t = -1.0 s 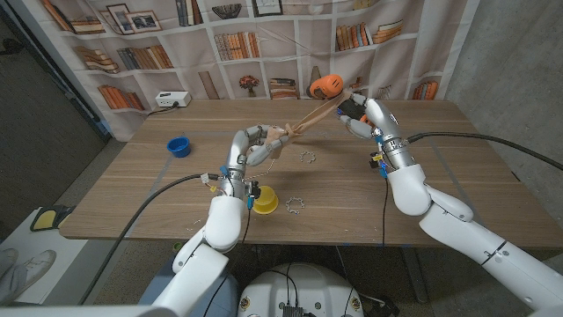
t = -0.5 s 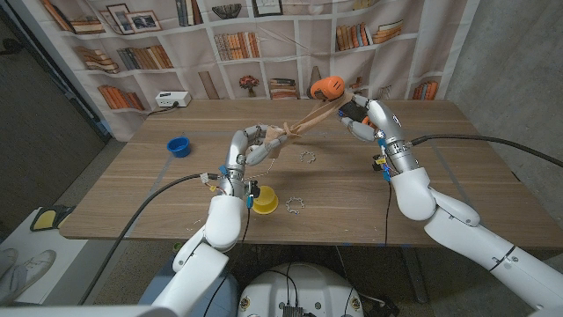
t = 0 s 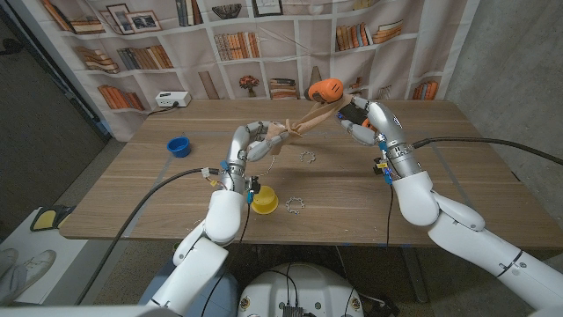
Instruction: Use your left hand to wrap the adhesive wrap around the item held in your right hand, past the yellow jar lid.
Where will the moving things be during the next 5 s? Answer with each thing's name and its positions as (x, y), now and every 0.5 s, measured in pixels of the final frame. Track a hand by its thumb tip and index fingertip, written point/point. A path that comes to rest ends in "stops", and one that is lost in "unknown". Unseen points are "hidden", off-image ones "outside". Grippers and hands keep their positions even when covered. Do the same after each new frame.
orange and black drill: (341, 104) (340, 105) (340, 107) (343, 110) (344, 112) (340, 115) (334, 121) (330, 125) (329, 129) (326, 133) (323, 138)
tan adhesive wrap: (298, 127) (299, 127) (300, 128) (301, 130) (303, 131) (302, 134) (300, 135) (298, 136) (296, 136) (293, 137) (291, 137)
left robot hand: (288, 134)/(279, 127) (288, 134)/(279, 127) (288, 135)/(279, 127) (287, 136)/(278, 128) (288, 138)/(280, 129) (289, 140)/(281, 132) (288, 138)/(280, 129) (286, 135)/(278, 126) (284, 133)/(276, 123) (281, 129)/(274, 120) (278, 126)/(271, 117)
right robot hand: (341, 122)/(347, 99) (340, 123)/(346, 99) (341, 125)/(345, 101) (344, 129)/(348, 106) (345, 132)/(350, 107) (340, 135)/(346, 110) (337, 140)/(341, 116) (335, 145)/(338, 120) (333, 149)/(337, 123) (331, 153)/(334, 127) (329, 157)/(331, 131)

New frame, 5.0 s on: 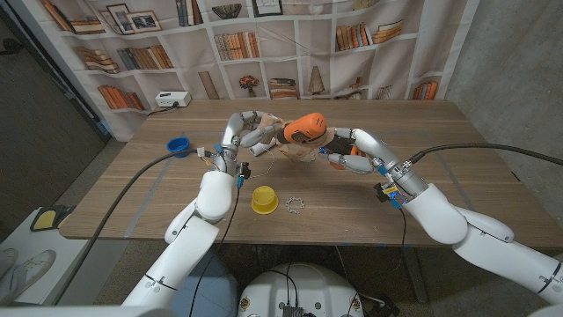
orange and black drill: (323, 138) (318, 142) (310, 144) (302, 147) (296, 150) (290, 152) (285, 152) (281, 153) (275, 154) (270, 155) (268, 156)
tan adhesive wrap: (291, 137) (289, 137) (287, 138) (286, 139) (284, 138) (282, 138) (281, 136) (279, 134) (274, 133) (270, 132) (268, 132)
left robot hand: (278, 126)/(271, 117) (281, 126)/(272, 117) (281, 128)/(275, 119) (282, 126)/(277, 115) (286, 123)/(277, 112) (287, 122)/(278, 110) (287, 119)/(279, 108) (287, 117)/(278, 105) (282, 116)/(273, 103) (277, 116)/(268, 103) (276, 118)/(268, 104)
right robot hand: (329, 157)/(331, 131) (324, 159)/(324, 135) (317, 160)/(316, 137) (311, 163)/(309, 139) (305, 165)/(302, 142) (300, 166)/(297, 144) (296, 167)/(292, 146) (291, 167)/(288, 146) (285, 168)/(283, 147) (280, 169)/(278, 147) (278, 170)/(276, 149)

